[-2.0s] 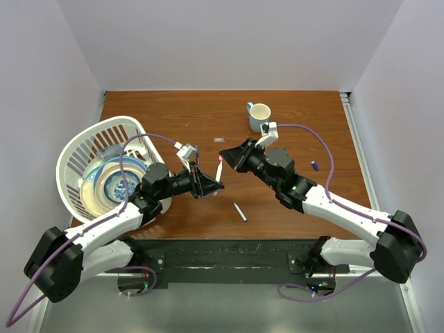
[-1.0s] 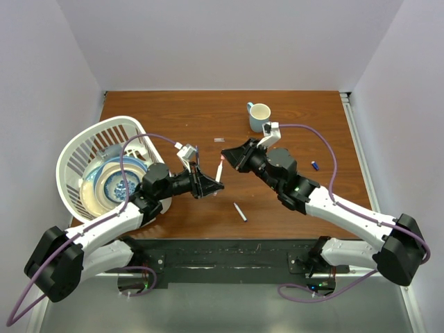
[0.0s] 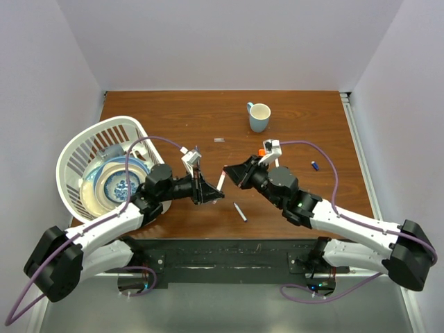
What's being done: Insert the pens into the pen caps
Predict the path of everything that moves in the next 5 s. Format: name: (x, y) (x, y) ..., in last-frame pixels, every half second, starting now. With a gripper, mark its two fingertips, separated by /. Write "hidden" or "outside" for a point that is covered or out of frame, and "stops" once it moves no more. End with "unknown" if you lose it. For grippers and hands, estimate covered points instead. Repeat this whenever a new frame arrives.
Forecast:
white highlighter pen with pink tip: (219, 187) (217, 179) (216, 181) (216, 184) (218, 187) (219, 188) (219, 189) (217, 193) (216, 194) (215, 194) (212, 197)
pink pen cap: (224, 171) (222, 163) (220, 165) (220, 169) (223, 172) (226, 173) (226, 175) (224, 180) (220, 180) (219, 181) (217, 186)
robot's left gripper: (223, 193)/(223, 193) (221, 185)/(222, 186) (220, 190)/(221, 190) (220, 192)/(220, 193) (221, 195)/(222, 195) (222, 192)/(222, 193) (222, 195)/(222, 195) (219, 198)/(220, 199) (218, 200)/(218, 200) (218, 198)/(219, 199) (215, 199)/(215, 201)
robot's right gripper: (224, 169)/(225, 169) (223, 176)/(231, 175) (216, 158)/(226, 154) (216, 161)/(219, 160) (222, 168)/(223, 167) (225, 169)/(226, 169) (224, 173)/(225, 173) (222, 178)/(224, 178) (216, 182)/(217, 182) (216, 182)/(218, 181) (215, 188)/(216, 187)

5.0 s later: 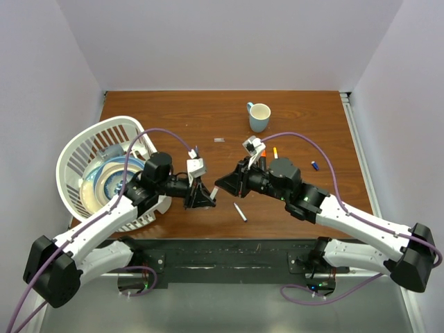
white highlighter pen with pink tip: (212, 196) (210, 203) (212, 194) (211, 169) (231, 149) (243, 154) (249, 163) (257, 163) stops
pink pen cap: (217, 185) (216, 193) (218, 183) (215, 155) (232, 135) (243, 135) hidden (257, 152) stops
robot's left gripper: (215, 199)/(216, 200) (214, 205)/(214, 206) (214, 206)/(214, 208) (213, 172)/(214, 173) (233, 156)/(234, 156) (245, 161)/(246, 161) (241, 167)/(250, 166) (225, 155)/(244, 154) (175, 155)/(198, 153) (169, 164)/(191, 168) (176, 167)/(195, 174)
robot's right gripper: (215, 187)/(216, 186) (215, 196)/(216, 195) (215, 198)/(217, 197) (226, 204)/(237, 199) (254, 195)/(276, 190) (260, 199)/(282, 197) (262, 201)/(285, 198) (258, 203)/(279, 198) (245, 207)/(255, 202) (236, 212)/(244, 208) (237, 208)/(239, 207)

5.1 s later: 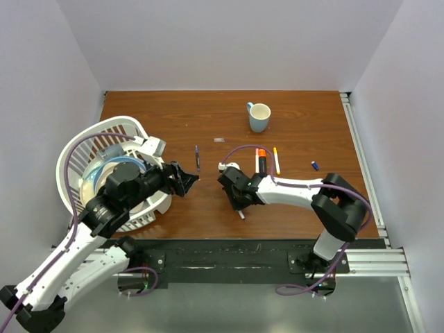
slim white marker with dark tip: (238, 210) (233, 182) (232, 173) (228, 171) (223, 173) (208, 176) (201, 180) stops
robot's left gripper: (179, 168)/(197, 175) (197, 169)/(212, 176) (217, 171)/(225, 176) (230, 174)/(232, 176) (229, 176)/(229, 176) (208, 177)/(208, 177) (202, 185)/(202, 185) stops
robot's right gripper: (237, 205)/(237, 205) (231, 177)/(231, 177) (233, 168)/(233, 168) (228, 165)/(228, 165) (226, 151)/(234, 149) (277, 126)/(287, 124) (297, 157)/(305, 155) (307, 160)/(318, 159) (308, 162)/(318, 161) (308, 166)/(316, 165) (309, 166)/(315, 166)

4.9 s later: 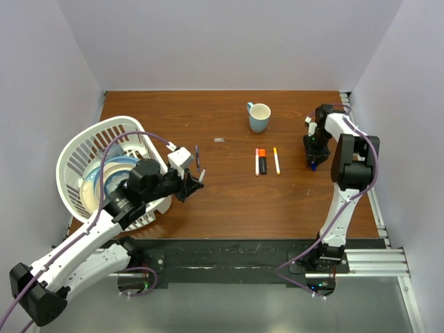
slim white marker with dark tip: (200, 180) (203, 180) (212, 178) (217, 179) (219, 181) (221, 183) (221, 185) stops
blue pen cap with white end: (313, 166) (307, 168) (265, 156) (240, 153) (230, 156) (224, 162) (229, 169) (227, 166) (226, 163) (226, 166) (226, 168)
robot's left gripper: (202, 183)/(202, 183) (204, 183)/(204, 183) (216, 179)/(216, 179) (222, 185)/(222, 185) (224, 186)/(224, 186) (224, 188)/(224, 188) (224, 190)/(224, 190) stops
robot's right gripper: (309, 166)/(315, 166) (308, 166)/(309, 167) (261, 147)/(261, 147) (229, 154)/(230, 154) (224, 154)/(224, 154) (223, 159)/(223, 159) (227, 169)/(228, 169) (226, 165)/(227, 164) (225, 162)/(225, 161) (225, 165)/(225, 165) (224, 167)/(224, 167)

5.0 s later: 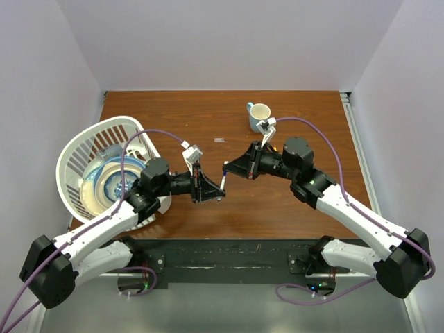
slim white marker with dark tip: (222, 187) (222, 189) (223, 189) (222, 191) (218, 193) (217, 190) (225, 175) (239, 165) (245, 165) stops
blue pen cap with white end: (225, 169) (226, 173) (228, 175) (225, 177) (219, 179) (217, 176) (225, 161) (238, 152) (243, 153) hidden hidden
robot's left gripper: (225, 192)/(225, 192) (225, 193)/(225, 193) (226, 192)/(226, 192) (222, 194)/(222, 194) (220, 198)/(220, 198) (220, 193)/(220, 193) (206, 170)/(215, 180) (189, 168)/(205, 179) (184, 166)/(201, 178) (179, 164)/(197, 176) (161, 158)/(182, 169)
robot's right gripper: (224, 167)/(224, 167) (225, 173)/(226, 173) (226, 176)/(226, 176) (223, 180)/(223, 180) (215, 184)/(215, 184) (214, 178)/(214, 178) (228, 151)/(228, 151) (239, 157)/(239, 157) (245, 151)/(246, 150) (242, 150)/(249, 150) (199, 149)/(208, 148)

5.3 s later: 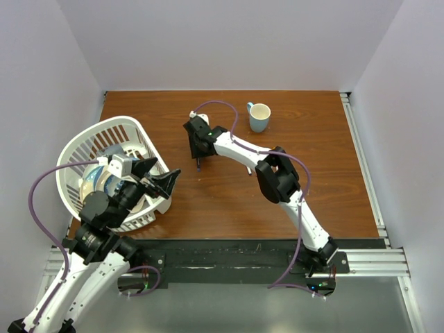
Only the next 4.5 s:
thin purple-blue pen: (198, 158) (201, 157) (222, 168) (222, 161) (216, 164) (208, 165) (201, 169) (188, 172) (182, 174) (182, 174)
robot's left gripper: (157, 158)/(178, 168) (158, 158)/(178, 168) (170, 161)/(189, 171) (189, 169)/(205, 175) (208, 165)/(216, 168) (215, 166)/(215, 166) (207, 170)/(207, 170) (189, 171)/(190, 171) stops
robot's right gripper: (196, 154)/(204, 153) (200, 152)/(203, 151) (220, 162)/(220, 162) (220, 149)/(220, 149) (216, 156)/(216, 156) (208, 157)/(208, 157) (205, 148)/(212, 147) (207, 121)/(219, 119) (211, 136)/(223, 131) (210, 140)/(220, 136)

